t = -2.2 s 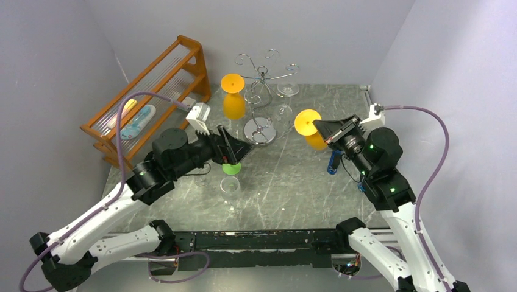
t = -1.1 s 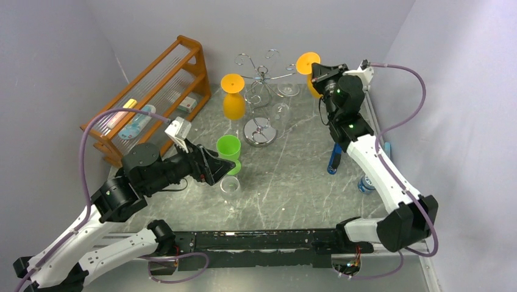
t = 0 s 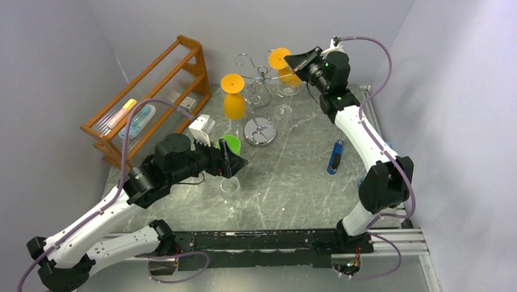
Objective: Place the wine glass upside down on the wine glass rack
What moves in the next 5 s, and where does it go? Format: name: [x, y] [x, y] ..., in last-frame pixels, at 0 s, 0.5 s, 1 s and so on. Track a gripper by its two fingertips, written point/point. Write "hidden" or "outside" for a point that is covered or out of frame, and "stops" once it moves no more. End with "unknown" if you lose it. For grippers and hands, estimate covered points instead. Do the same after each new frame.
orange wine glass: [285, 67] [291, 74] [299, 77] [298, 88] [287, 83] stops
green wine glass: [229, 154] [229, 154] [229, 154] [229, 154] [229, 154] [229, 154] [229, 154] [229, 154] [234, 155] [260, 159] [282, 164]
robot's left gripper: [228, 155]/[246, 161] [229, 154]/[246, 160] [228, 154]/[246, 159] [228, 154]/[246, 159] [224, 153]/[244, 158] [224, 150]/[243, 156] [229, 147]/[249, 153] [234, 152]/[245, 155] [243, 156]/[244, 156] [261, 155]/[261, 155] [285, 166]/[285, 166]
robot's right gripper: [286, 57]/[286, 57] [292, 62]/[292, 62] [301, 62]/[301, 62] [298, 59]/[302, 64] [301, 58]/[310, 67] [325, 79]/[337, 89] [320, 123]/[331, 131] [312, 136]/[321, 144] [308, 142]/[316, 150] [299, 154]/[300, 165] [297, 156]/[296, 165]

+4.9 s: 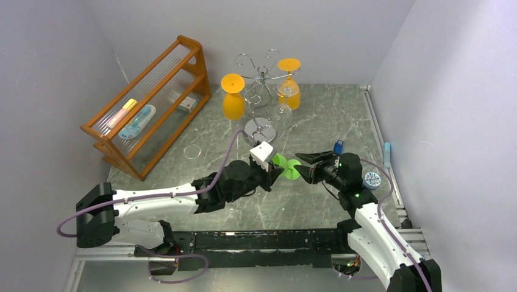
green wine glass: [282, 165] [284, 161] [286, 160] [287, 161] [288, 159] [288, 158] [290, 155] [293, 151] [290, 156] [289, 154] [285, 145]
robot's left gripper: [283, 167]/[283, 167] [287, 163]/[287, 163] [290, 165]/[290, 165] [291, 167]/[291, 167] [292, 168]/[293, 168] [282, 167]/[298, 181] [269, 148]/[289, 159] [279, 137]/[296, 141] [287, 130]/[298, 129] [293, 146]/[295, 146] [286, 146]/[286, 146]
robot's right gripper: [296, 155]/[295, 165] [297, 161]/[297, 169] [295, 158]/[294, 165] [293, 160]/[293, 162] [292, 158]/[291, 161] [293, 153]/[293, 153] [301, 134]/[301, 134] [305, 133]/[305, 133] [293, 148]/[293, 148] [293, 148]/[293, 148] [290, 153]/[298, 138]

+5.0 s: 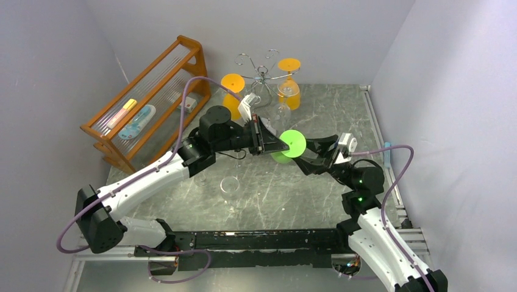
green wine glass: [288, 147] [257, 132] [213, 85] [202, 64] [219, 71] [234, 75] [243, 74] [242, 71] [244, 67] [243, 63] [237, 66]
robot's left gripper: [288, 147]/[288, 147] [256, 133]/[256, 132] [219, 89]/[219, 89] [218, 59]/[218, 59] [228, 66]/[228, 66] [241, 67]/[241, 67] [245, 65]/[245, 65] [245, 61]/[245, 61] [246, 60]/[246, 60] [246, 54]/[246, 54] [237, 58]/[237, 58]
robot's right gripper: [290, 152]/[297, 139] [293, 152]/[305, 136] [297, 147]/[309, 134] [301, 150]/[313, 138] [304, 151]/[315, 139] [300, 150]/[309, 139] stops

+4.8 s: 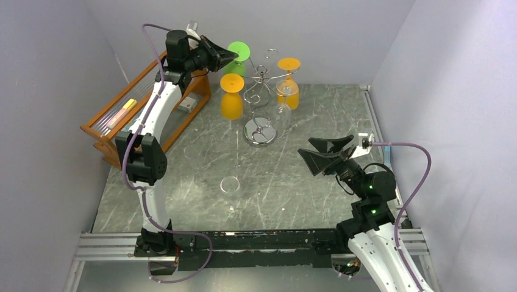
green wine glass: [237, 65] [239, 70] [241, 75] stops
clear champagne flute: [196, 163] [196, 163] [196, 163] [196, 163] [196, 163] [196, 163] [199, 162] [218, 160] [251, 158] [272, 160] [280, 162]
robot's left gripper: [238, 55]/[238, 55] [231, 58]/[232, 55] [216, 67]/[221, 61] [173, 93]/[194, 91] [183, 128]/[196, 130] [195, 147]/[204, 149] [201, 151]/[204, 152] [215, 153]/[216, 153] [254, 152]/[254, 152] [269, 157]/[269, 157] [279, 165]/[279, 165]
robot's right gripper: [300, 148]/[309, 139] [300, 148]/[310, 139] [300, 148]/[310, 139] [295, 145]/[305, 141] [296, 141]/[305, 141] [297, 140]/[305, 142] [298, 140]/[307, 142] [299, 142]/[307, 146] [295, 150]/[299, 159] [290, 156]/[290, 168] [294, 155]/[292, 162]

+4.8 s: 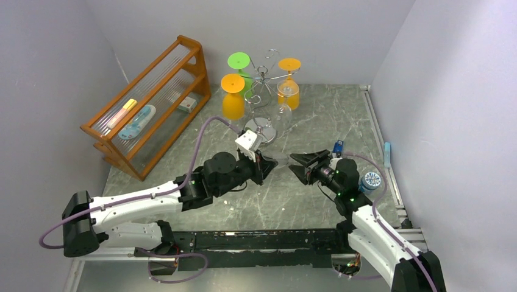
clear champagne flute: [279, 161] [282, 163] [283, 164] [286, 163] [291, 152] [298, 141] [278, 127] [267, 119] [261, 115] [256, 114] [251, 120]
robot's left gripper: [277, 161]/[277, 161] [280, 167]/[280, 167] [281, 170]/[281, 171] [273, 170]/[287, 183] [265, 167]/[282, 187] [248, 143]/[272, 158] [198, 137]/[227, 138] [183, 134]/[212, 134] [189, 135]/[219, 137] stops
robot's right gripper: [291, 155]/[290, 165] [293, 156]/[292, 161] [292, 156]/[291, 158] [293, 153]/[293, 153] [299, 138]/[299, 138] [304, 134]/[304, 134] [283, 123]/[283, 123] [263, 112]/[263, 112] [258, 106]/[258, 106] [249, 106]/[249, 105] [242, 110]/[242, 109]

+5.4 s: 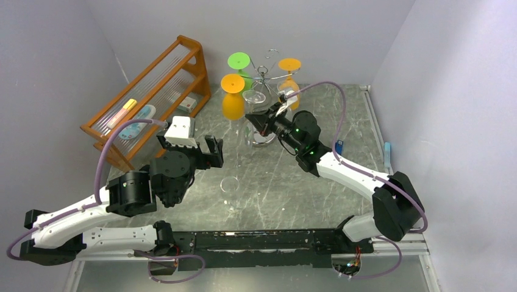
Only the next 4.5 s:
clear wine glass: [231, 192] [231, 192] [231, 192] [231, 192] [231, 192] [231, 192] [234, 191] [246, 181] [258, 166] [262, 163]
robot's left gripper: [191, 137]/[221, 140] [193, 137]/[223, 141] [205, 143]/[233, 150] [213, 152]/[239, 161] [231, 173]/[249, 182] [237, 187]/[247, 192] [242, 191]/[243, 192] [255, 178]/[256, 179] [264, 165]/[265, 166] [266, 165]/[267, 166]
robot's right gripper: [248, 113]/[248, 113] [252, 110]/[252, 110] [251, 114]/[254, 112] [256, 122]/[266, 117] [273, 137]/[284, 132] [275, 141]/[286, 139] [276, 144]/[287, 145] [277, 155]/[283, 163] [270, 155]/[273, 166] [271, 153]/[269, 162]

